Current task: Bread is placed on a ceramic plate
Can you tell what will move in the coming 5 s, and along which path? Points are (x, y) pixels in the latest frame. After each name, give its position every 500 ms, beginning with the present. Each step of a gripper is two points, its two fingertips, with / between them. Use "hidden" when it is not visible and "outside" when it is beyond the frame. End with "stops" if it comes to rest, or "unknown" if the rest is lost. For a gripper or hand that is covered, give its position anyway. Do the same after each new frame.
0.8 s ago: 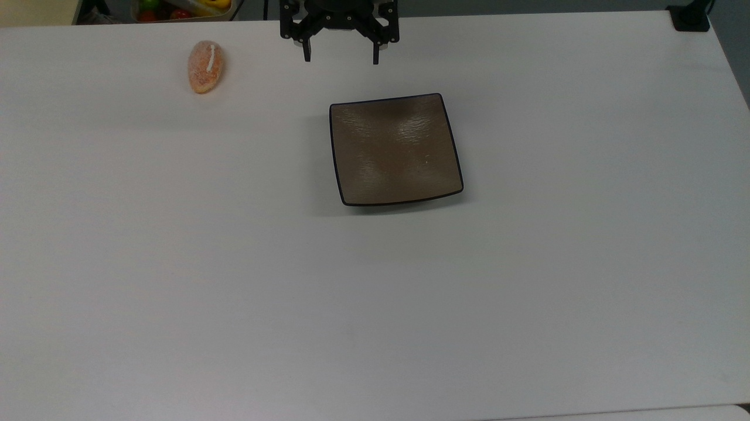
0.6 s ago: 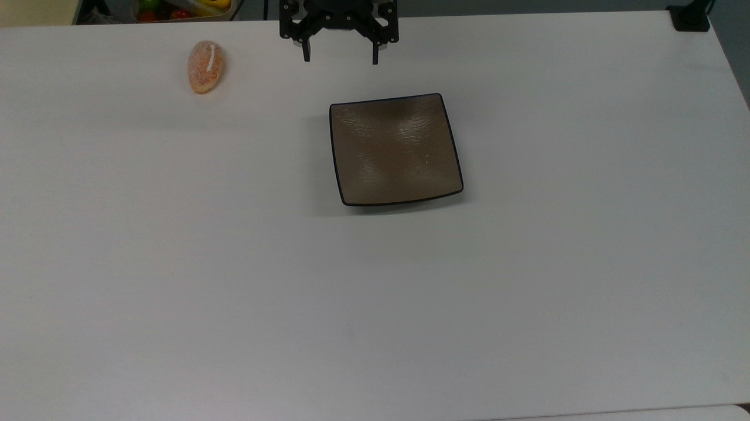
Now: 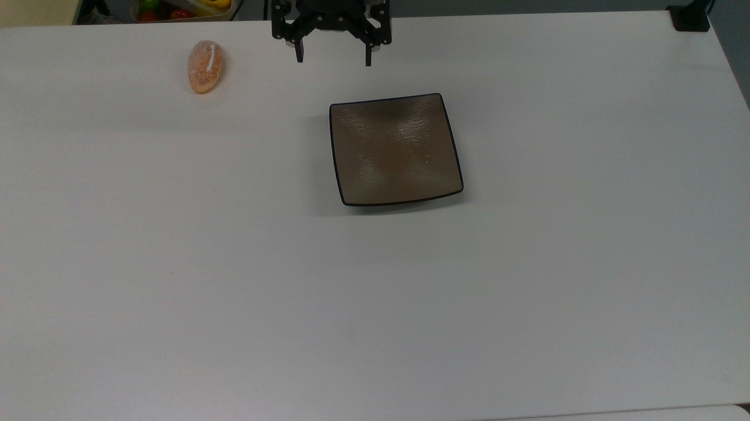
oval bread roll: (205, 67) (205, 67) (205, 67) (205, 67) (205, 67) (205, 67) (205, 67) (199, 67) (196, 72) (206, 82) (248, 95)
gripper: (303, 60)/(365, 63) (295, 53)/(356, 57) outside/(292, 2) outside/(243, 8) (178, 14)/(223, 30) (166, 35)/(212, 46) (170, 53)/(215, 63) (179, 65)/(210, 71) (186, 68)/(200, 71) (197, 82)/(211, 86) (240, 95)/(253, 98)

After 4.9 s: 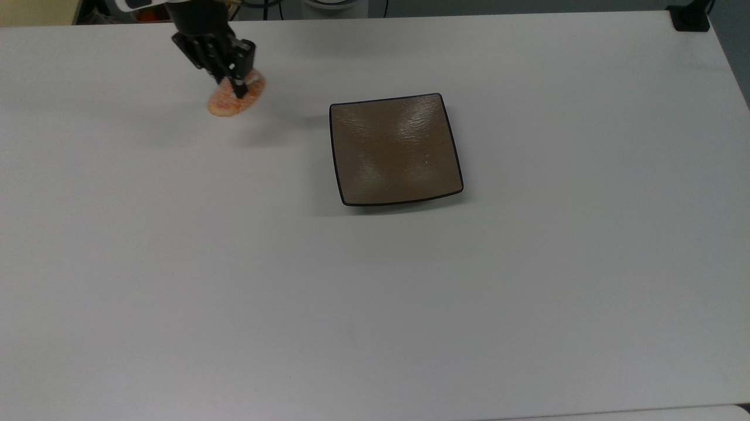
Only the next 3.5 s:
oval bread roll: (237, 92) (304, 107) (363, 132) (392, 157) (393, 165) stops
gripper: (228, 93)/(241, 96) (293, 102)/(306, 106) (364, 129)/(378, 133) (386, 161)/(402, 166) (376, 156)/(418, 168) (365, 150)/(414, 162) (322, 75)/(378, 79) (277, 49)/(338, 49)

